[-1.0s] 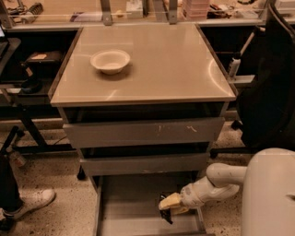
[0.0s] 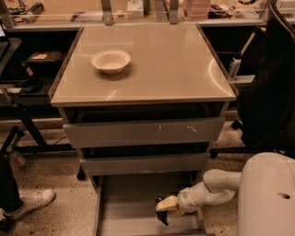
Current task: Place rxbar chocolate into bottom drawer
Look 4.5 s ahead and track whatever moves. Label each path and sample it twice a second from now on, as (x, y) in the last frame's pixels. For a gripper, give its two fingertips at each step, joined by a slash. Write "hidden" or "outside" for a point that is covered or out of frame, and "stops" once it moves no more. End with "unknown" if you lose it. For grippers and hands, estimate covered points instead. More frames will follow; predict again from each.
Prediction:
black rxbar chocolate bar: (161, 211) (157, 209) (153, 208) (150, 207) (148, 208) (146, 208) (144, 208) (143, 209) (146, 212) (144, 214)
robot gripper: (156, 208)/(160, 214) (152, 206)/(156, 212) (149, 204)/(152, 210) (145, 203)/(149, 209) (143, 204)/(147, 210) (142, 205)/(145, 211) (140, 205)/(144, 211) (139, 205)/(143, 211) (141, 207)/(145, 214) (138, 202)/(155, 218)

